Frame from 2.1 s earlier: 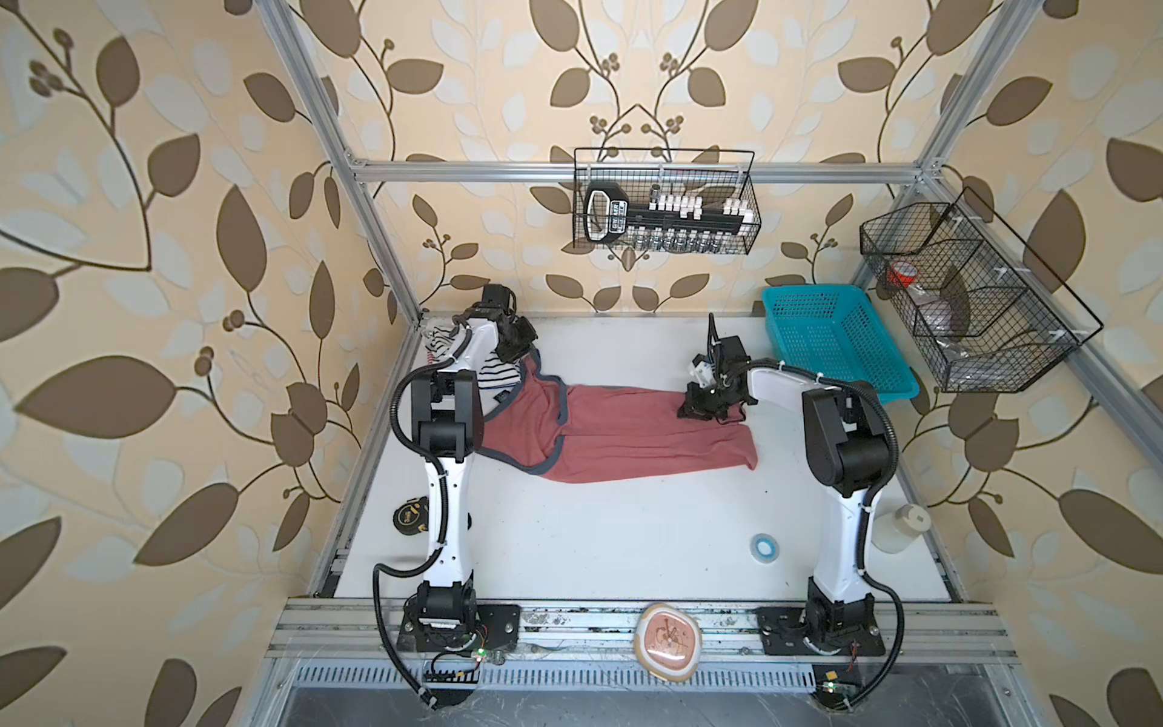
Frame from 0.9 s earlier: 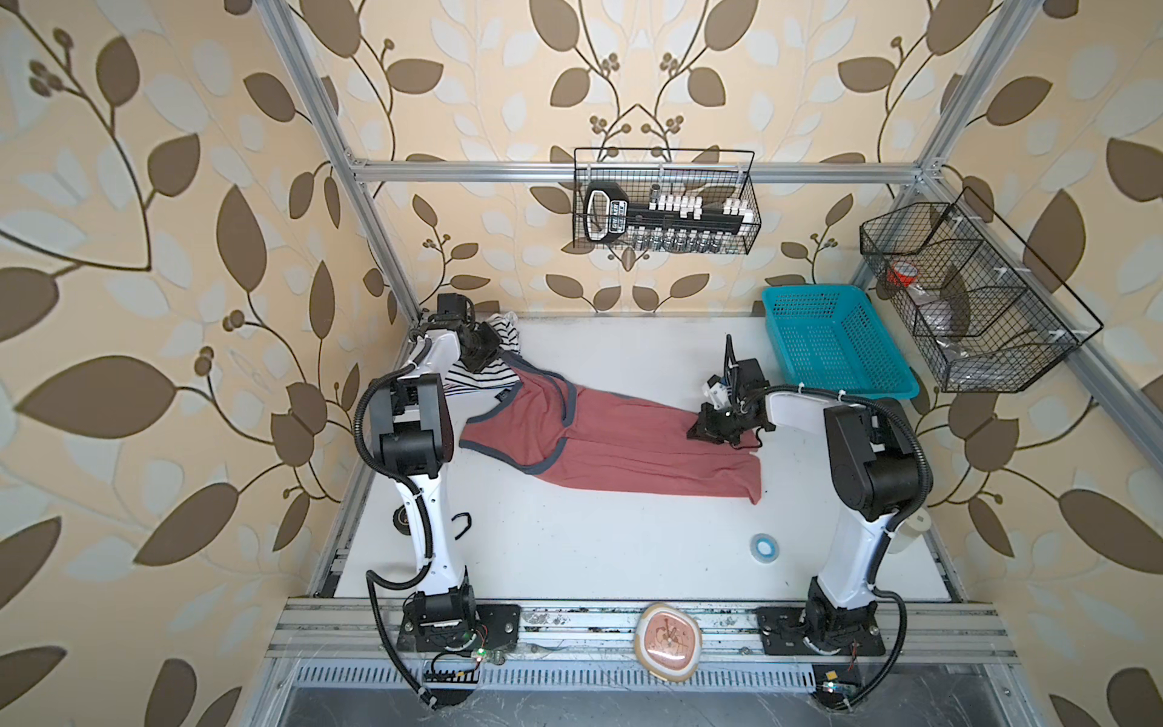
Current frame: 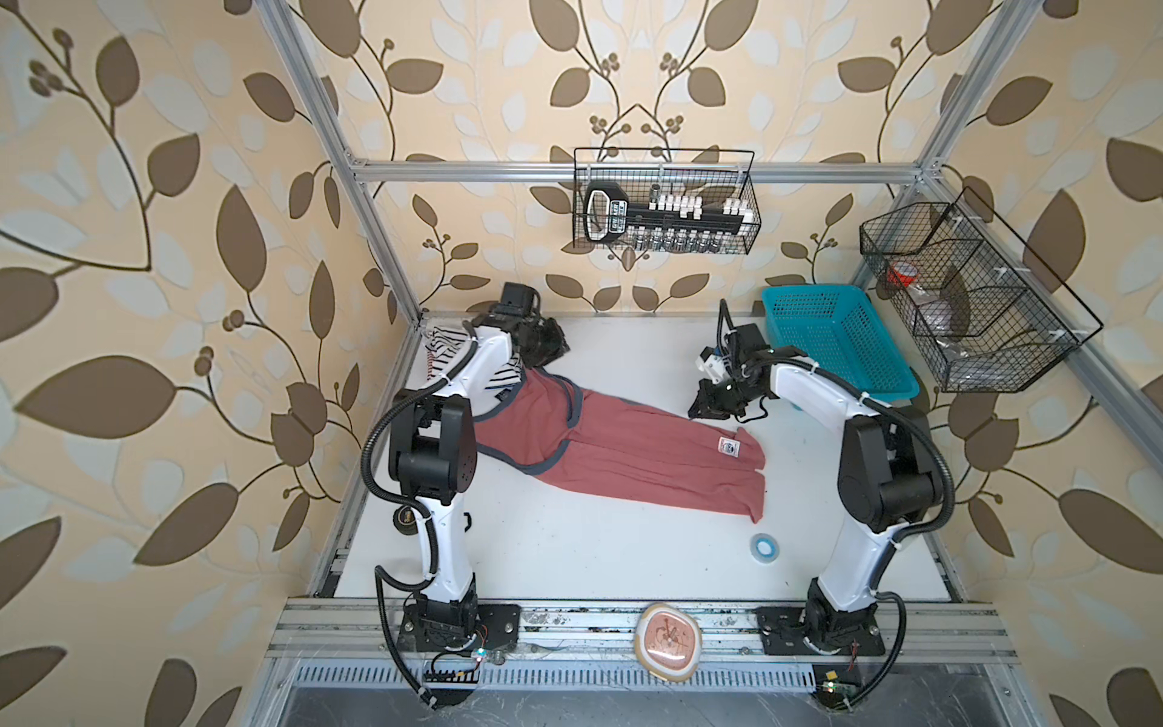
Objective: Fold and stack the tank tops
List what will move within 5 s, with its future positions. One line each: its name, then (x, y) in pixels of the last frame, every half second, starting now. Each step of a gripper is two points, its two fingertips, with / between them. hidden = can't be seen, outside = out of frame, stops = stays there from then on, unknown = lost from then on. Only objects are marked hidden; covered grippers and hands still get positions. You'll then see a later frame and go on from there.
red tank top with gray trim: (609, 442) (619, 442) (629, 443) (635, 447) (631, 447) (616, 441) stops
robot's left gripper: (561, 352)/(566, 348) (564, 403)/(565, 403) (584, 380)/(584, 380) (620, 372)/(620, 372) (641, 347)/(643, 345) (638, 334)/(646, 325) (615, 296)/(631, 284) (566, 451)/(585, 445) (558, 509)/(582, 504) (559, 541)/(583, 534) (561, 540)/(584, 531)
robot's right gripper: (689, 415)/(691, 415) (674, 445)/(678, 445) (671, 457)/(673, 457) (661, 478)/(662, 479) (640, 483)/(642, 484) (618, 469)/(624, 474) (647, 456)/(659, 458) (691, 523)/(707, 524) (677, 515)/(696, 515) (669, 515)/(678, 513) (677, 521)/(677, 521)

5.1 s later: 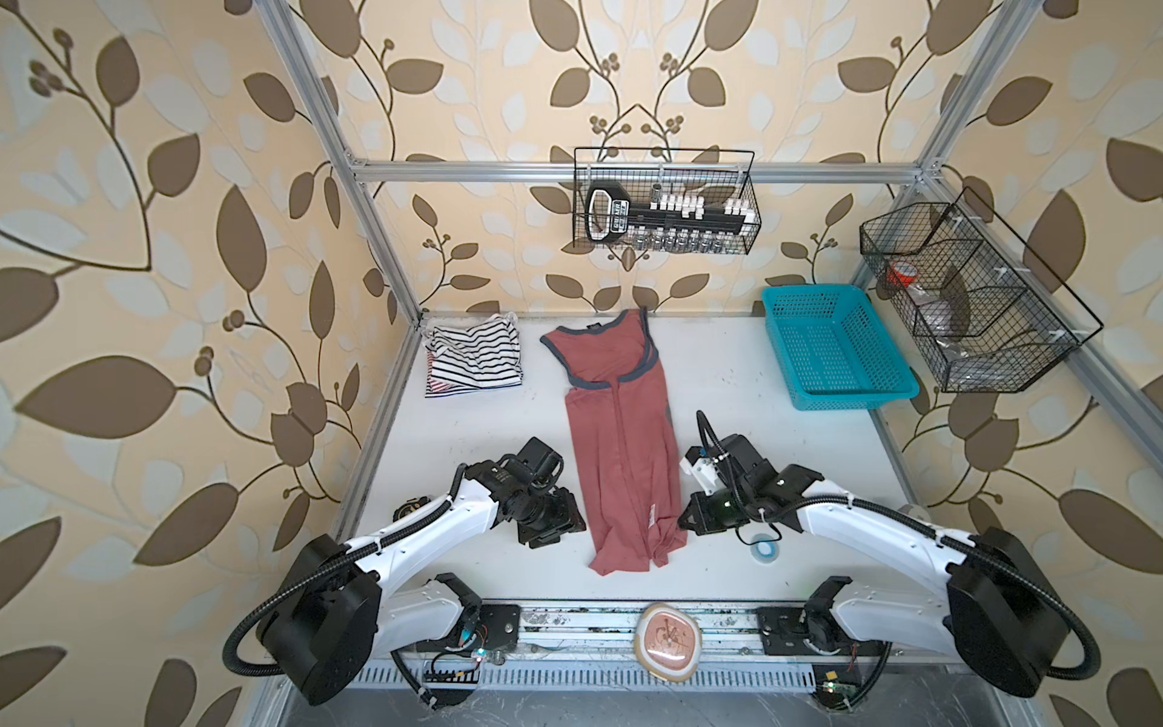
robot's left gripper: (560, 537)/(584, 527) (551, 546)/(575, 533) (578, 453)/(604, 446) (585, 423)/(608, 418) (600, 392)/(622, 387) (589, 385)/(615, 379) (548, 468)/(567, 465) (543, 511)/(566, 507) (544, 510)/(568, 506) (544, 519)/(567, 512) (542, 523)/(563, 511)
robot's right gripper: (680, 525)/(681, 525) (700, 551)/(711, 554) (676, 494)/(688, 494) (652, 480)/(654, 480) (648, 454)/(650, 455) (661, 425)/(675, 426) (688, 522)/(701, 518) (669, 529)/(684, 522) (665, 529)/(672, 525) (674, 526)/(674, 526) (689, 537)/(690, 537)

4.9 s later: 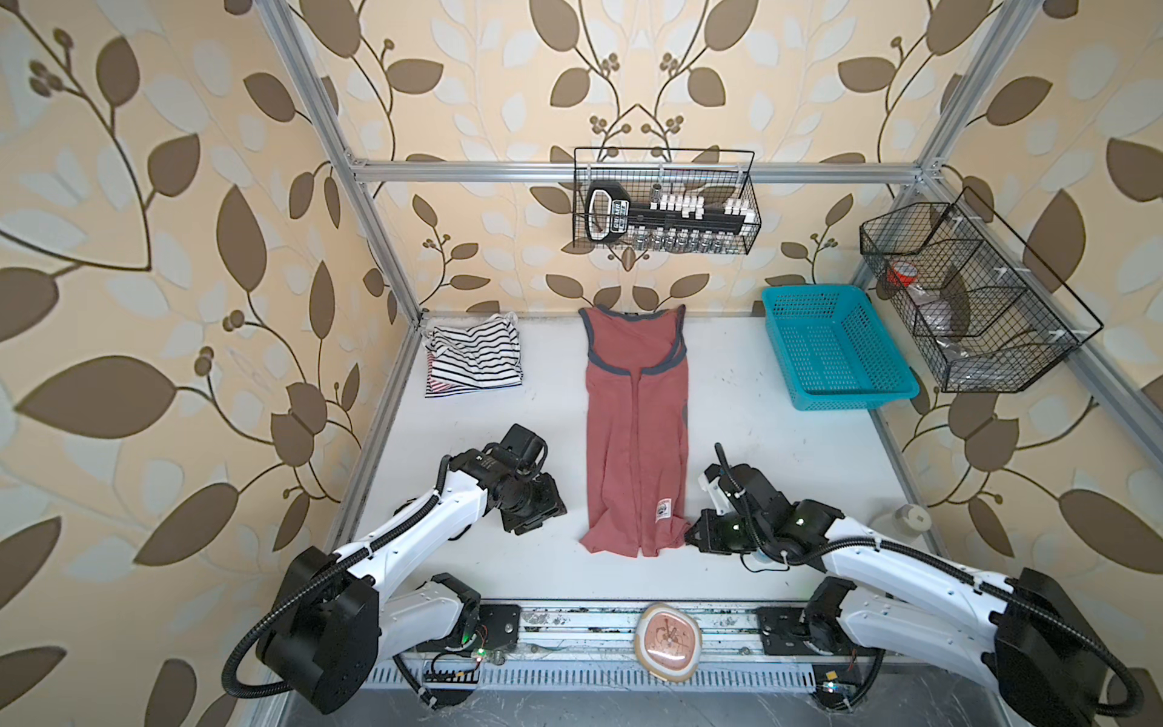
red tank top with gray trim: (636, 431) (640, 433) (640, 434) (640, 434) (640, 428) (640, 412) (639, 403) (638, 396) stops
robot's left gripper: (542, 522)/(564, 511) (547, 525)/(571, 510) (569, 538)/(597, 524) (587, 551)/(606, 542) (598, 546)/(599, 546) (595, 495)/(596, 494) (595, 447)/(596, 446) (594, 414)/(595, 413) (591, 402)/(593, 400) (585, 399)/(593, 392) (583, 400)/(584, 400)
robot's right gripper: (687, 539)/(687, 539) (698, 535)/(699, 535) (700, 542)/(701, 543) (700, 543)/(701, 543) (703, 545)/(704, 545) (702, 503)/(702, 504) (698, 465)/(698, 466) (690, 433)/(690, 434) (684, 420)/(684, 420) (682, 405)/(688, 410) (678, 403)/(680, 404)

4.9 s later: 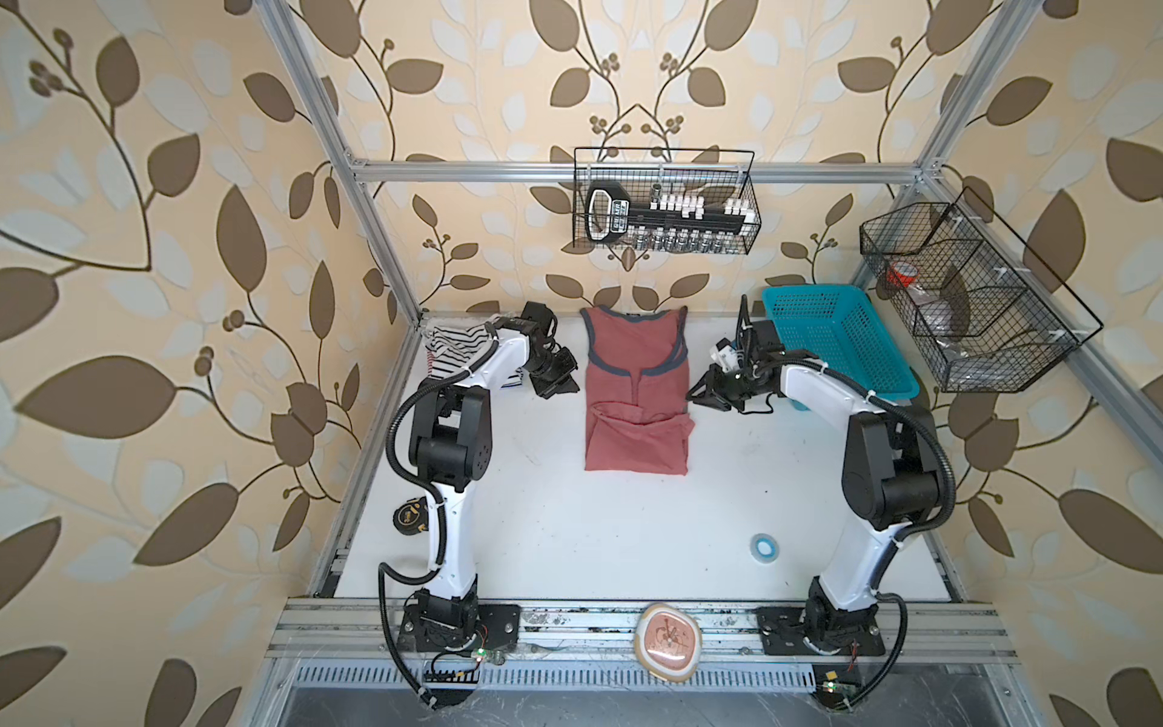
red tank top with gray trim: (636, 393) (636, 393) (636, 394) (636, 394) (635, 396) (634, 396) (634, 396) (634, 407) (633, 424) stops
robot's left gripper: (580, 390)/(580, 389) (631, 445)/(632, 445) (626, 460)/(627, 460) (626, 461)/(626, 461) (616, 458)/(628, 454) (585, 465)/(613, 460) (573, 477)/(600, 469) (590, 475)/(603, 469) (589, 496)/(590, 495) (582, 524)/(583, 524) (592, 449)/(593, 448)
robot's right gripper: (686, 396)/(692, 400) (652, 441)/(653, 441) (647, 448)/(648, 448) (649, 416)/(650, 416) (663, 394)/(669, 396) (680, 451)/(698, 455) (668, 467)/(685, 472) (669, 474)/(675, 476) (674, 488)/(675, 488) (680, 528)/(681, 528) (687, 464)/(687, 465)

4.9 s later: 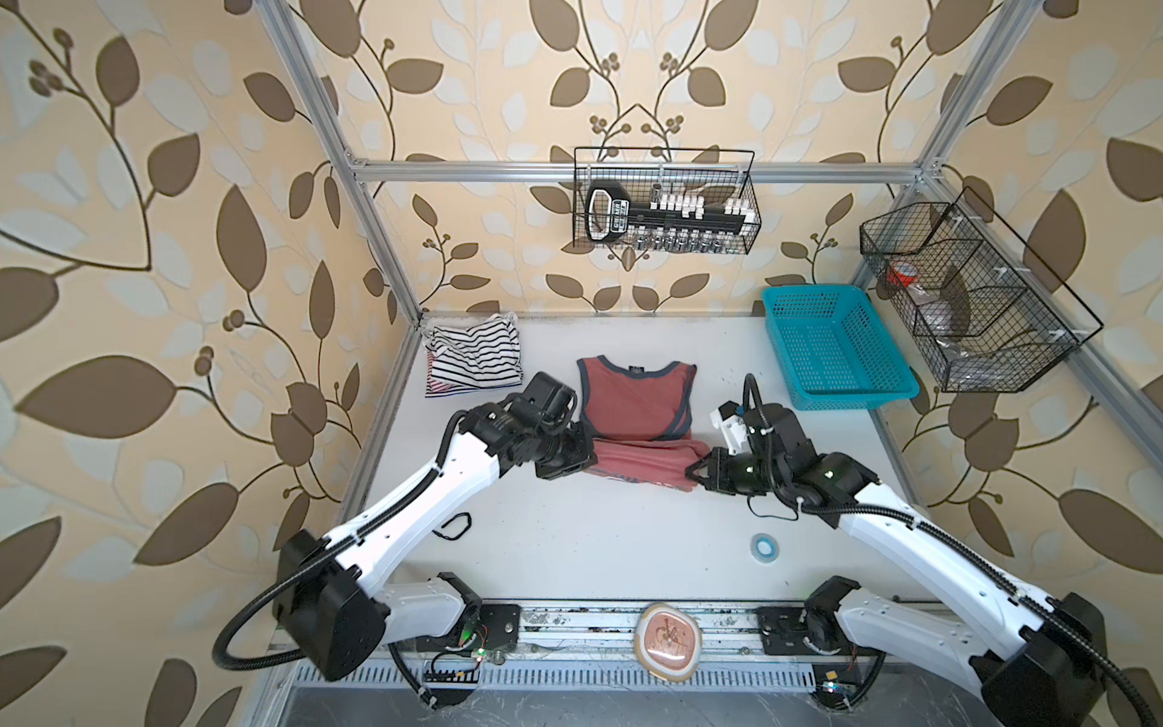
robot's left gripper: (592, 459)/(593, 458) (600, 403)/(601, 403) (602, 386)/(603, 385) (590, 371)/(601, 362) (607, 365)/(608, 364) (622, 371)/(622, 371) (616, 359)/(617, 359) (569, 340)/(586, 332) (564, 399)/(585, 391) (580, 400)/(600, 391) (603, 395)/(618, 390)
robot's right gripper: (687, 473)/(688, 473) (680, 423)/(680, 423) (675, 399)/(676, 400) (675, 382)/(684, 391) (669, 373)/(672, 375) (662, 398)/(663, 398) (665, 387)/(665, 387) (676, 362)/(684, 370) (688, 396)/(698, 405) stops

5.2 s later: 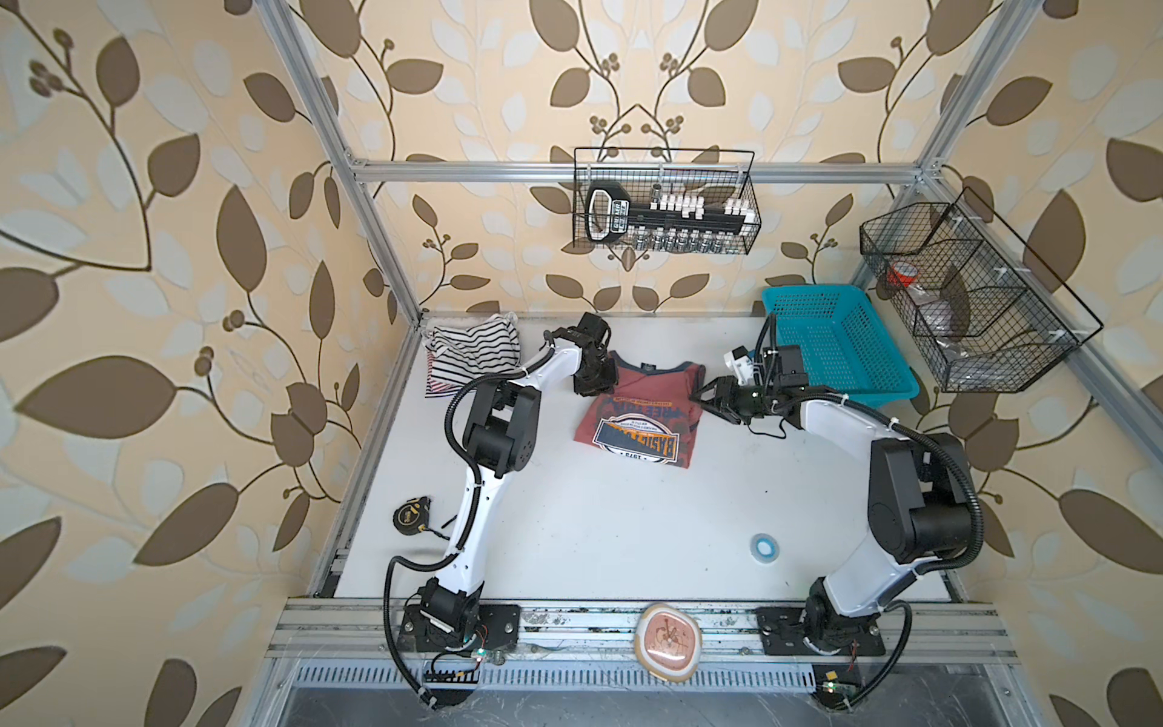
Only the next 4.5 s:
red tank top with gray trim: (642, 413) (610, 402) (567, 382) (548, 374) (514, 364) (492, 363) (481, 367) stops
robot's left gripper: (610, 394)/(614, 393) (591, 389)/(592, 389) (534, 357)/(535, 357) (532, 343)/(534, 342) (488, 315)/(490, 315) (445, 348)/(446, 347) (425, 354)/(454, 342) (396, 339)/(435, 319) (419, 341)/(459, 322) (442, 412)/(484, 397)
robot's right gripper: (692, 397)/(702, 405) (702, 401)/(711, 409) (702, 410)/(709, 417) (702, 410)/(709, 416) (702, 410)/(708, 415) (701, 409)/(708, 415) (694, 414)/(700, 420) (697, 413)/(706, 420) (741, 389)/(764, 401) (776, 416)/(818, 422)

